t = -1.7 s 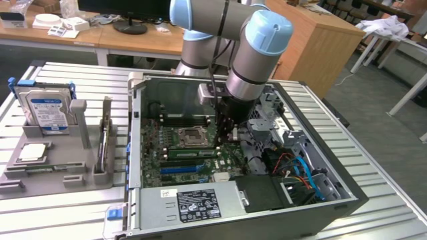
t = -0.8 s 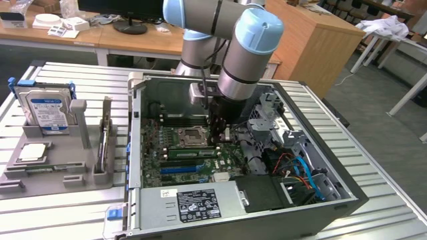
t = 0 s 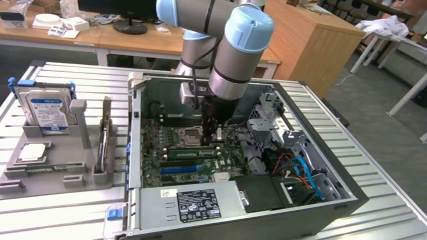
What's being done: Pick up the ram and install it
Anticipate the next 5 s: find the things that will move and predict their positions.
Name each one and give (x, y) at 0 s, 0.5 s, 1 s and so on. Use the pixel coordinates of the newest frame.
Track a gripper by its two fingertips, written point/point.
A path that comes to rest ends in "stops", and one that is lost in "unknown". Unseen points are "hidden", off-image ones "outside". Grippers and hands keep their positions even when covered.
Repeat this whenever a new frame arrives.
gripper: (204, 144)/(204, 145) (200, 144)/(200, 145) (197, 144)/(197, 145) (194, 144)/(194, 145) (191, 145)/(191, 145) (188, 145)/(188, 145) (186, 145)/(186, 145) stops

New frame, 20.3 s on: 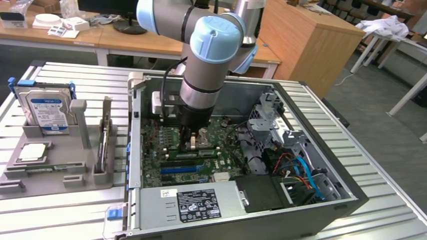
gripper: (182, 152)/(182, 152) (182, 152)/(182, 152) (182, 152)/(182, 152) (182, 151)/(182, 152) (182, 150)/(182, 150) (183, 147)/(183, 147) (183, 144)/(183, 144) (184, 141)/(184, 141) (184, 138)/(184, 138) (185, 135)/(185, 136) (185, 132)/(186, 132)

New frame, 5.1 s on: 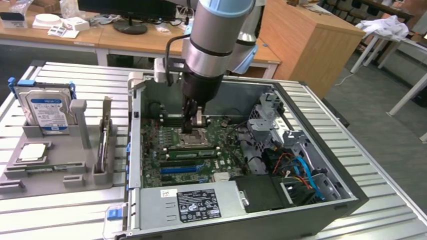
gripper: (186, 132)/(186, 132) (186, 128)/(186, 128) (187, 125)/(187, 125) (188, 122)/(188, 122) (188, 119)/(188, 119) (189, 116)/(189, 117) (189, 116)/(189, 116) (189, 116)/(189, 116) (191, 116)/(191, 116) (194, 116)/(194, 116) (199, 116)/(199, 116)

